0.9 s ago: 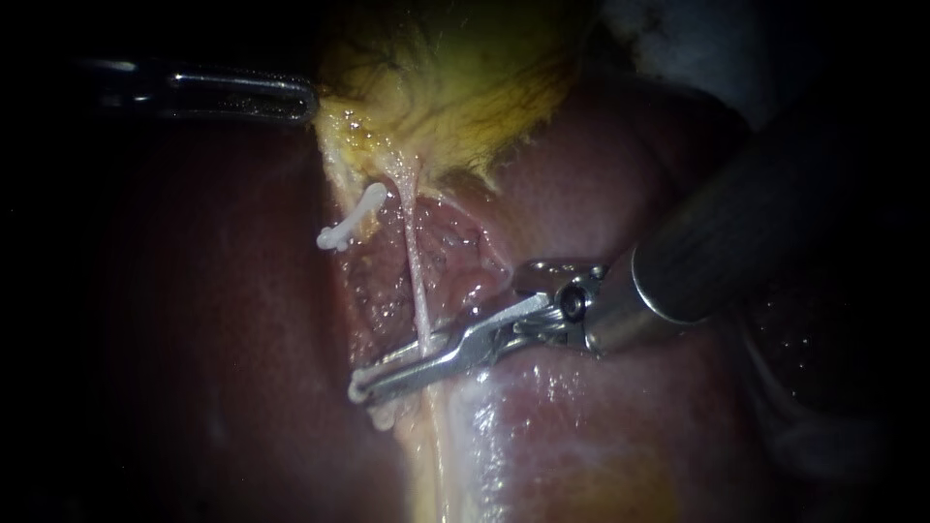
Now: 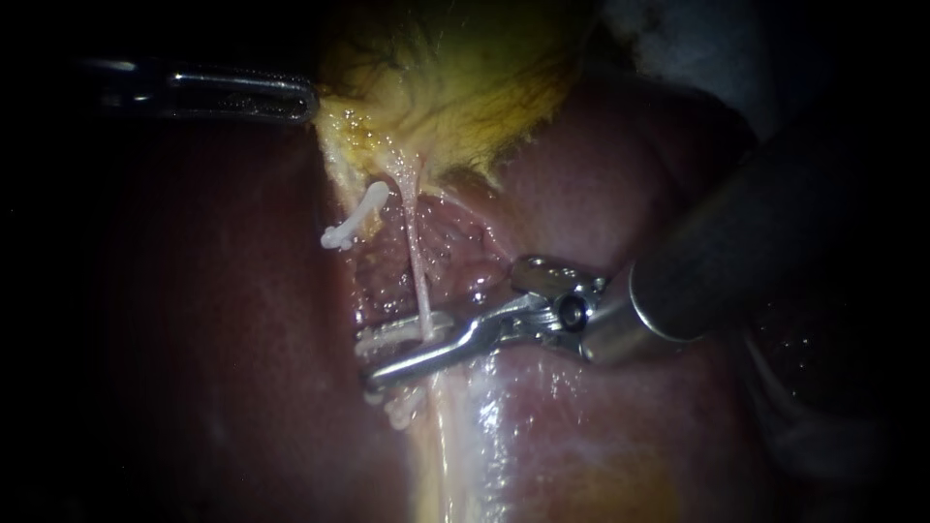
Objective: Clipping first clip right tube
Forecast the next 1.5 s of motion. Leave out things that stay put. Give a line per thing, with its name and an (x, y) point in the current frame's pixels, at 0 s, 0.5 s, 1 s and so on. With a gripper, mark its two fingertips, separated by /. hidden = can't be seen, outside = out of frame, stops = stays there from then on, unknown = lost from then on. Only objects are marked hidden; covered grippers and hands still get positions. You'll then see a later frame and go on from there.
white surgical clip: (403, 352) (419, 363) (426, 393) (417, 394)
right gripper: (359, 340)/(368, 385) (377, 350)/(383, 403) (378, 384)/(406, 438) (372, 389)/(395, 433)

